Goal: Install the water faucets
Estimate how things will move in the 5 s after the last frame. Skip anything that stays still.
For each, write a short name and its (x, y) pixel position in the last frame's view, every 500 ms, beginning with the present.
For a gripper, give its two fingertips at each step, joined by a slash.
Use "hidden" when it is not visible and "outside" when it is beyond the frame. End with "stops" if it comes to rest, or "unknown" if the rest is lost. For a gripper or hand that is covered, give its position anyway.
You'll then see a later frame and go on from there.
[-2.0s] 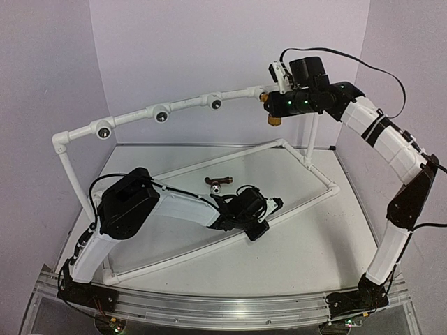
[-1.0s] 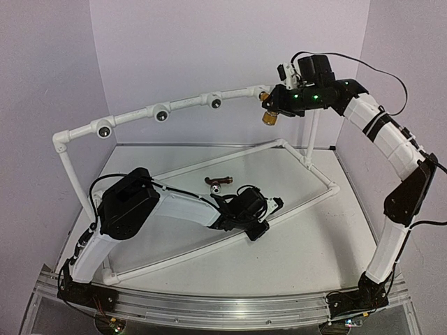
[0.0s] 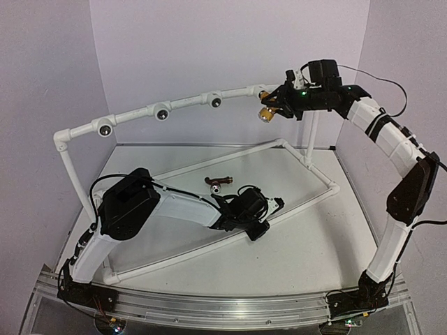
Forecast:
yellow faucet with chrome knob: (268, 107) (267, 106) (266, 105) (265, 104) (265, 101) (266, 100) (267, 99) (271, 100) (286, 104) (291, 126) (291, 154)
left gripper: (262, 234)/(256, 225) (262, 233)/(256, 225) (262, 233)/(256, 225) (263, 232)/(257, 224) (263, 232)/(257, 224) (264, 232)/(259, 223) (268, 230)/(263, 222) (269, 232)/(264, 224) (269, 236)/(263, 227) (263, 228)/(258, 221) (255, 198)/(253, 192)
right gripper: (261, 101)/(267, 104) (261, 99)/(267, 104) (261, 97)/(267, 105) (262, 95)/(266, 105) (263, 93)/(266, 104) (266, 91)/(265, 103) (268, 91)/(265, 104) (274, 93)/(270, 106) (295, 96)/(292, 110) (286, 107)/(287, 113) (270, 125)/(276, 124)

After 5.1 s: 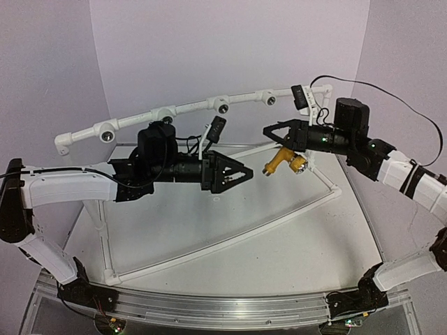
yellow faucet with chrome knob: (286, 160) (276, 162) (266, 168) (254, 183) (243, 198) (241, 207) (236, 205) (264, 145) (295, 113) (300, 116) (279, 125)
left gripper: (253, 176)/(252, 171) (255, 182)/(254, 178) (250, 192)/(249, 186) (235, 205)/(233, 198) (219, 219)/(217, 210) (217, 224)/(215, 215) (214, 222)/(211, 209) (210, 205)/(208, 197) (250, 219)/(244, 213) (278, 240)/(265, 231) (281, 245)/(265, 234)
right gripper: (263, 131)/(268, 130) (251, 134)/(256, 133) (243, 141)/(250, 145) (242, 152)/(252, 171) (241, 163)/(254, 196) (228, 190)/(239, 213) (222, 196)/(228, 212) (255, 150)/(260, 151) (288, 123)/(295, 118) (297, 123)/(303, 116) (280, 129)/(283, 120)

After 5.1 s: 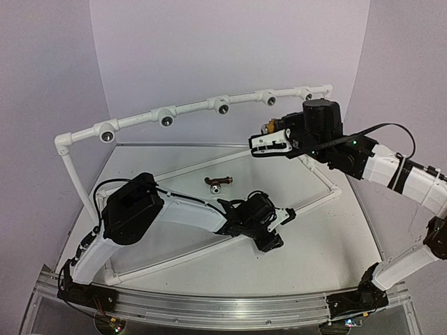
yellow faucet with chrome knob: (272, 127) (279, 126) (280, 113) (277, 112) (274, 111) (271, 110) (271, 107) (271, 105) stops
left gripper: (281, 245)/(265, 234) (271, 237)/(262, 228) stops
right gripper: (274, 131)/(276, 121) (281, 128)/(282, 118) (282, 116)/(284, 105) (279, 115)/(281, 105) (276, 114)/(278, 104) (273, 113)/(276, 103) (271, 111)/(276, 101) (270, 109)/(276, 99) (268, 108)/(276, 99) stops

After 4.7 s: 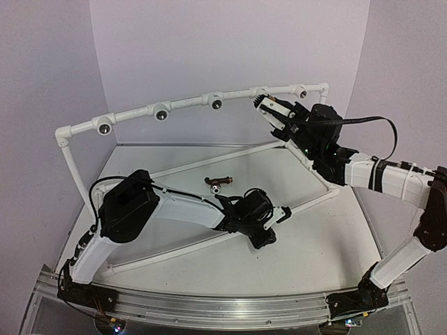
yellow faucet with chrome knob: (270, 102) (270, 102) hidden hidden hidden hidden hidden (268, 101) (272, 104) hidden (280, 108)
left gripper: (273, 241)/(261, 233) (267, 234)/(258, 223) (262, 230)/(255, 221) (261, 230)/(255, 221) (261, 230)/(255, 221) (261, 230)/(255, 221) (261, 230)/(255, 221) (261, 230)/(255, 221) (262, 231)/(256, 222) stops
right gripper: (267, 107)/(275, 98) (267, 107)/(275, 98) (266, 106)/(274, 98) (264, 106)/(274, 99) (264, 107)/(273, 99) (263, 108)/(273, 100) (263, 108)/(274, 101) (263, 107)/(275, 102) (258, 110)/(283, 107) (262, 121)/(289, 116) (280, 130)/(301, 119)

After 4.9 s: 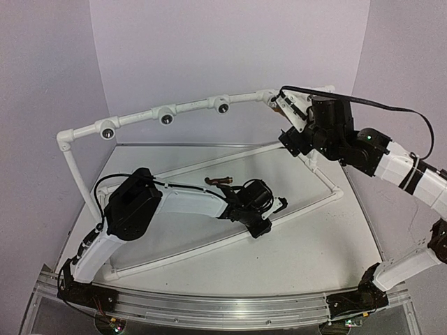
brown faucet with chrome knob: (218, 184) (218, 184) hidden (218, 184) (218, 184) (218, 184) (218, 185) (216, 195) (226, 221) (231, 231) (232, 231)
left gripper: (264, 232)/(258, 224) (264, 232)/(258, 224) (269, 232)/(261, 222) (247, 223)/(241, 215) (211, 217)/(209, 210) (204, 213)/(203, 207) (201, 209)/(200, 204) (198, 204)/(197, 200) (222, 202)/(221, 197) (233, 205)/(232, 200) (237, 212)/(234, 205)
right gripper: (281, 131)/(302, 120) (277, 126)/(297, 115) (290, 164)/(308, 158) (271, 199)/(285, 197) (229, 206)/(242, 203) (208, 192)/(223, 191) (210, 192)/(222, 190) (213, 202)/(223, 197) (230, 231)/(235, 219) (239, 242)/(241, 228) (241, 243)/(242, 229)

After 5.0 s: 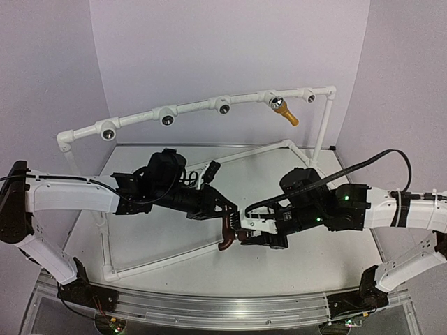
yellow faucet with chrome knob: (282, 110) (282, 110) (282, 110) (282, 110) (282, 110) (282, 110) (282, 110) (284, 109) (287, 108) (290, 108) (295, 109)
brown faucet with chrome knob: (233, 231) (231, 196) (232, 175) (232, 171) (237, 155) hidden hidden hidden hidden hidden (184, 137)
white PVC pipe frame: (201, 176) (201, 176) (201, 176) (201, 176) (201, 176) (201, 176) (201, 176) (203, 176) (204, 176) (207, 176) (211, 177)
left gripper: (237, 212)/(234, 206) (226, 178)/(223, 172) (221, 159)/(219, 153) (220, 157)/(216, 150) (207, 183)/(204, 177) (215, 208)/(212, 202) (221, 234)/(211, 229) (219, 245)/(210, 238) (215, 251)/(208, 243) (219, 253)/(213, 244) (224, 253)/(218, 244)
right gripper: (241, 243)/(242, 229) (226, 215)/(231, 207) (218, 189)/(226, 183) (215, 180)/(225, 173) (231, 167)/(240, 160) (234, 137)/(241, 128) (204, 140)/(208, 129) (193, 135)/(197, 124) (186, 128)/(191, 117) (186, 131)/(191, 120) (187, 136)/(191, 125)

